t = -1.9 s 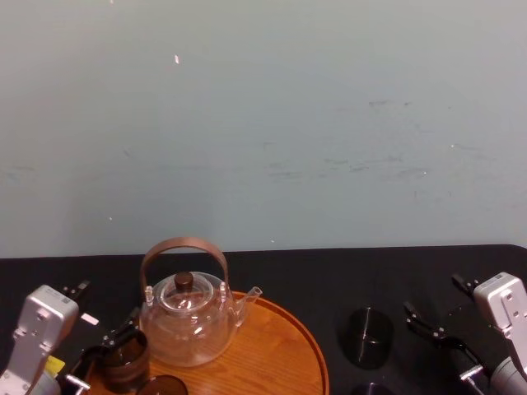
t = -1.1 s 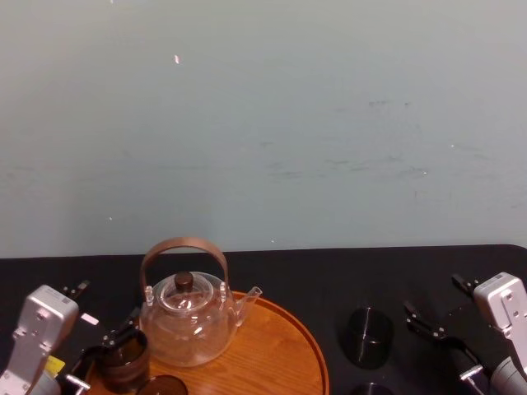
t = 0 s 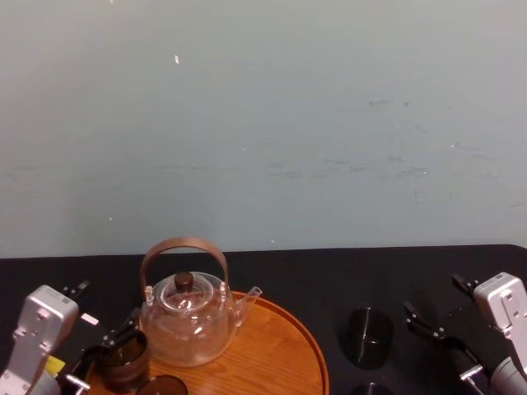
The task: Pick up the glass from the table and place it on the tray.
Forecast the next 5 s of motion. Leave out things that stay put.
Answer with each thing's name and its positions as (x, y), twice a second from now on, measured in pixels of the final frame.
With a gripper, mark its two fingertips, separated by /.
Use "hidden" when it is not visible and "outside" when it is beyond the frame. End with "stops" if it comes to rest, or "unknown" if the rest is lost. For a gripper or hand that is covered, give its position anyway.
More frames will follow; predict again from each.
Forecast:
right gripper: (407, 305)/(455, 277) (406, 305)/(454, 277) (408, 315)/(455, 284) (409, 347)/(457, 311) (392, 383)/(437, 348) (378, 393)/(420, 369) (374, 393)/(414, 381) (369, 393)/(411, 390) (362, 393)/(405, 393) (353, 393)/(395, 393) (351, 393)/(390, 393)

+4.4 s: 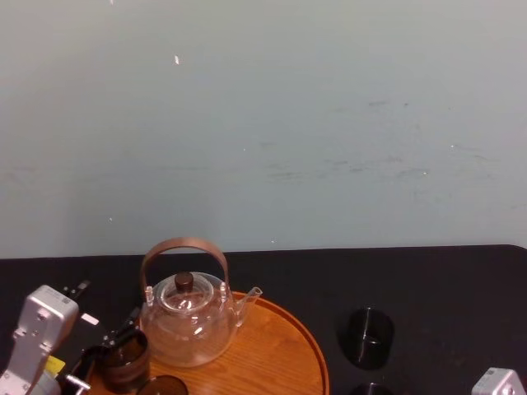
dark tinted glass: (372, 391) (370, 391) (368, 391) (366, 391) (365, 391) (355, 389) (305, 389) (264, 390) (246, 392) (240, 392) (235, 393)
right gripper: (353, 393)/(396, 393) (351, 393)/(391, 393) (349, 393)/(387, 393) (347, 393)/(382, 393) (346, 393)/(381, 393) (337, 393)/(371, 393) (288, 393)/(318, 393) (249, 393)/(275, 393) (234, 393)/(258, 393) (227, 393)/(251, 393) (223, 393)/(247, 393)

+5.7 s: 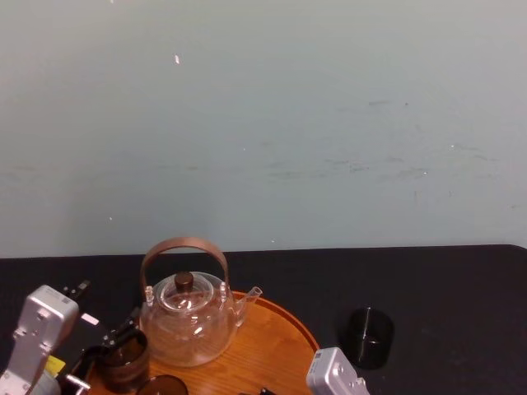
right gripper: (219, 393)/(242, 393) (219, 393)/(242, 393) (227, 393)/(249, 376) (243, 393)/(267, 366) (284, 393)/(311, 374) (337, 393)/(370, 381) (373, 393)/(411, 373) (387, 381)/(425, 347) (389, 365)/(427, 333) (389, 350)/(427, 322) (389, 348)/(427, 319)

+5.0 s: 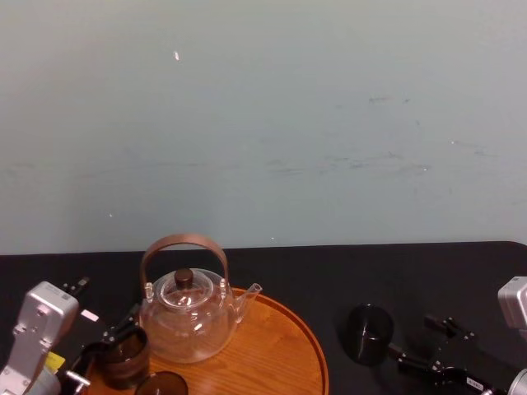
dark tinted glass: (369, 335) (369, 335) (369, 335) (369, 334) (369, 331) (370, 330) (372, 329) (372, 329) (372, 329) (365, 327) (328, 316)
right gripper: (389, 348)/(427, 319) (380, 347)/(415, 317) (368, 342)/(401, 314) (364, 339)/(396, 311) (355, 334)/(387, 307) (351, 334)/(383, 307) (352, 333)/(384, 308) (352, 333)/(384, 308) (352, 333)/(384, 308) (345, 332)/(376, 305) (309, 323)/(338, 294)

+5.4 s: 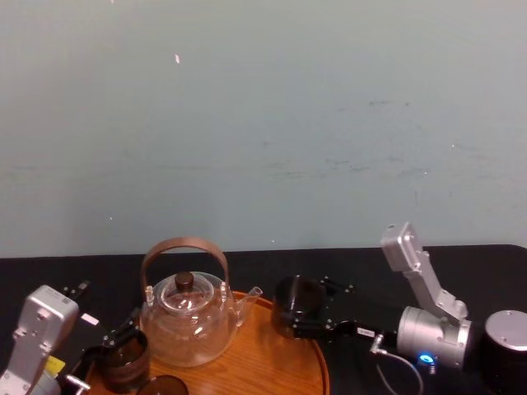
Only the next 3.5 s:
dark tinted glass: (298, 307) (286, 321) (273, 335) (270, 339) (269, 341) stops
right gripper: (281, 317)/(308, 285) (269, 331)/(294, 298) (258, 345)/(280, 311) (261, 337)/(283, 301) (268, 324)/(291, 286) (286, 309)/(311, 271) (346, 284)/(377, 254) (383, 269)/(417, 244)

